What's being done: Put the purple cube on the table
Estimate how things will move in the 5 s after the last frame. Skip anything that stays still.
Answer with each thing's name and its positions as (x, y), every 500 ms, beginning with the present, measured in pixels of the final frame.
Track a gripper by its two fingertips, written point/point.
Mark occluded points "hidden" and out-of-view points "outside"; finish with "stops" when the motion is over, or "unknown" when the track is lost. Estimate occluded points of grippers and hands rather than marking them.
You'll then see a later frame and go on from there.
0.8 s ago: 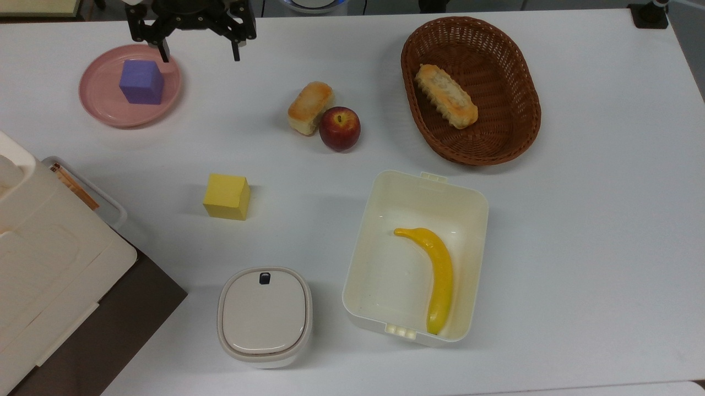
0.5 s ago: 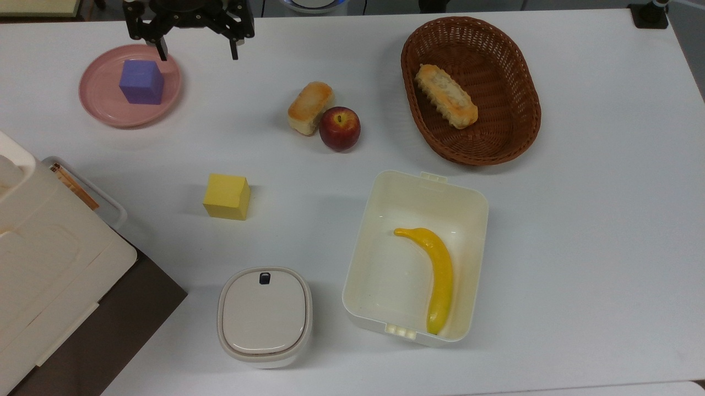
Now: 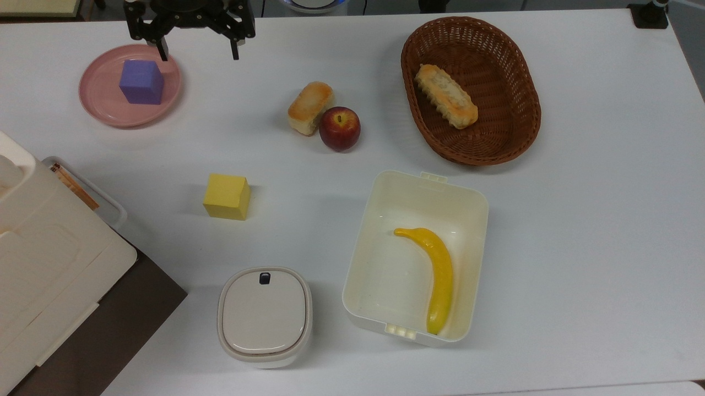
gripper: (168, 56)/(232, 55) (169, 56)/(233, 55) (170, 55)/(234, 54) (174, 51)/(237, 49) (156, 42)/(218, 39) (105, 38)/(165, 35) (95, 55)/(146, 52) (112, 70)/(158, 67) (116, 75)/(160, 73) (122, 78)/(160, 76) (129, 77)/(151, 75)

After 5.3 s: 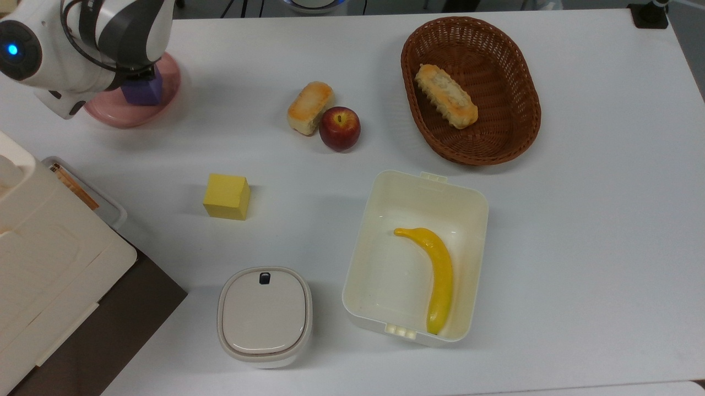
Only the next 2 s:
purple cube: (141, 84) (153, 83) (196, 103) (214, 136) (217, 146)
gripper: (127, 76)/(149, 75) (135, 73)/(159, 72) (184, 94)/(209, 95) (186, 102)/(237, 104) (177, 65)/(237, 66)

